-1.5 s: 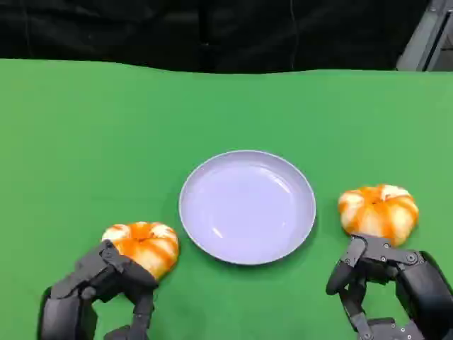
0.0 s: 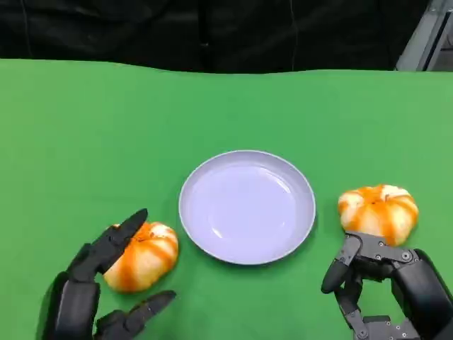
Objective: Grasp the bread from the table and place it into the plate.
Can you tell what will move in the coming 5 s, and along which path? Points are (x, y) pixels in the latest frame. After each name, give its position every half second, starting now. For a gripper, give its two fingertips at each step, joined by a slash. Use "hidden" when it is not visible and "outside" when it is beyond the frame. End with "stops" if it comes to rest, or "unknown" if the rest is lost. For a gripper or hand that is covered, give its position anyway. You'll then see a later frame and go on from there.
orange and white striped bread: (139, 256) (139, 256) (139, 257) (141, 255) (143, 249) (146, 243) (163, 225) (187, 201) (212, 188) (228, 199) (226, 211)
left gripper: (174, 293)/(146, 210) (171, 293)/(147, 202) (157, 295)/(151, 213) (152, 295)/(155, 232) (153, 283)/(159, 233) (153, 272)/(163, 233) (168, 255)/(179, 217) (191, 230)/(203, 192) (215, 216)/(226, 180) (219, 229)/(246, 173) (222, 235)/(246, 165)
right gripper: (340, 280)/(323, 291) (339, 280)/(323, 291) (339, 280)/(323, 290) (339, 280)/(323, 290) (339, 279)/(322, 290) (338, 279)/(321, 290) (338, 279)/(321, 290) (339, 281)/(322, 292) (338, 286)/(321, 297) (338, 287)/(321, 298) (339, 290)/(321, 302)

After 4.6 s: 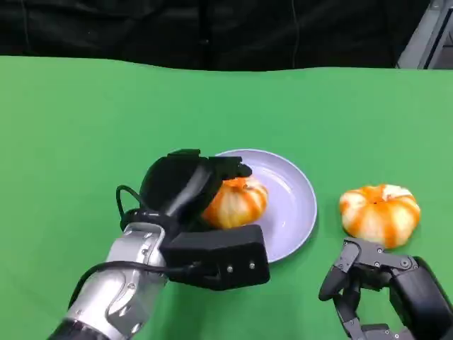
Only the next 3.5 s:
orange and white striped bread: (231, 202) (225, 213) (221, 220) stops
left gripper: (219, 232)/(251, 172) (223, 235)/(245, 163) (219, 245)/(236, 175) (203, 264)/(221, 216) (164, 279)/(197, 276) (143, 288)/(176, 300) (142, 296)/(168, 307) (147, 301)/(173, 311)
right gripper: (338, 287)/(321, 298) (339, 291)/(322, 303) (340, 293)/(323, 305) (342, 291)/(325, 303) (343, 291)/(327, 302) (343, 288)/(327, 299) (345, 289)/(329, 300) (347, 292)/(331, 303)

